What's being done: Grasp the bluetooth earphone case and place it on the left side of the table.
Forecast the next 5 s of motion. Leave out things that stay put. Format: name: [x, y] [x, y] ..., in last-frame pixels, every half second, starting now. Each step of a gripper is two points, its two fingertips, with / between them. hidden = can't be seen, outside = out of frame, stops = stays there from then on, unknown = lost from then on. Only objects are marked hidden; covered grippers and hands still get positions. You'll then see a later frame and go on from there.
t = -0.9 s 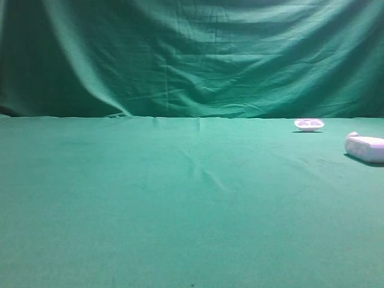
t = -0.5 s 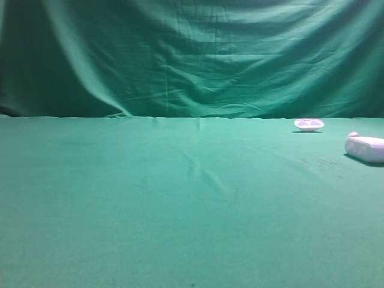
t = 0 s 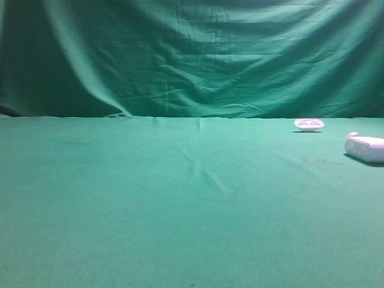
white earphone case: [367, 149] [367, 149] [367, 149] [367, 149] [367, 149] [367, 149] [367, 149] [368, 148] [327, 120] [225, 50] [86, 74]
black robot gripper: outside outside outside outside outside outside [347, 122]/[341, 118] [358, 145]/[361, 138] [320, 129]/[335, 124] [211, 54]/[239, 58] [68, 78]/[104, 83]

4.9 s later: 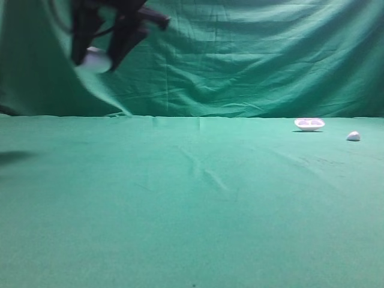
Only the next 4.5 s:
white earphone case: [94, 61] [43, 140] [35, 143] [32, 143] stops
black robot gripper: [77, 64]/[112, 70] [23, 145]/[64, 144] [18, 57]/[62, 63] outside outside outside outside outside outside outside

